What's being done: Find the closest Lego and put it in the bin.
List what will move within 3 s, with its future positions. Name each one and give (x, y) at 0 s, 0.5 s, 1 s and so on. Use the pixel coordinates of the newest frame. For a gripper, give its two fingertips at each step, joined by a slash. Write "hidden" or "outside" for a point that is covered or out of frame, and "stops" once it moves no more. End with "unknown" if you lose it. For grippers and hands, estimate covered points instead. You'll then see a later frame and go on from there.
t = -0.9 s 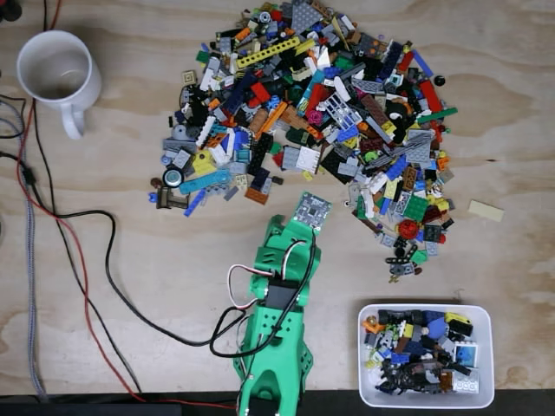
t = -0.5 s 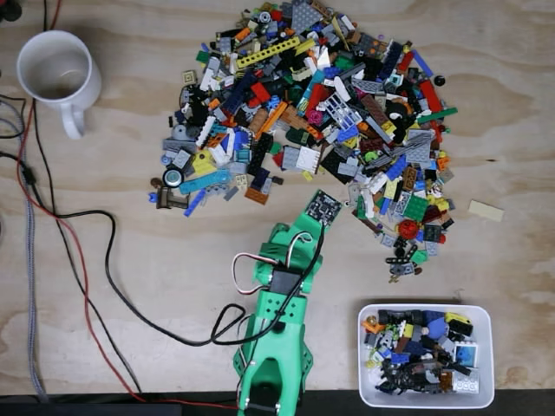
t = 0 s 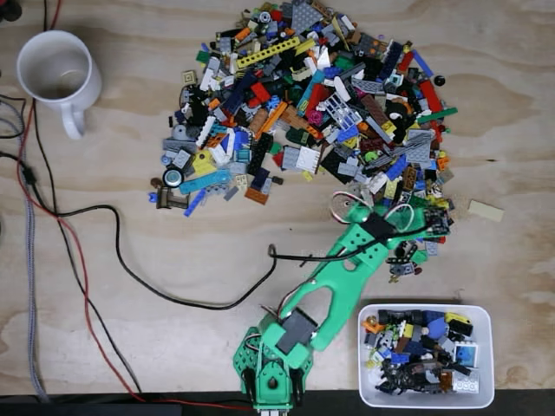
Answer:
black angled Lego beam: (402, 257) hidden hidden hidden hidden hidden (426, 367)
gripper: (365, 254)/(365, 242) (375, 275)/(377, 263) (384, 268)/(385, 261) (380, 264)/(380, 261) (398, 282)/(399, 278) (411, 367)/(414, 361) (423, 276)/(416, 257)

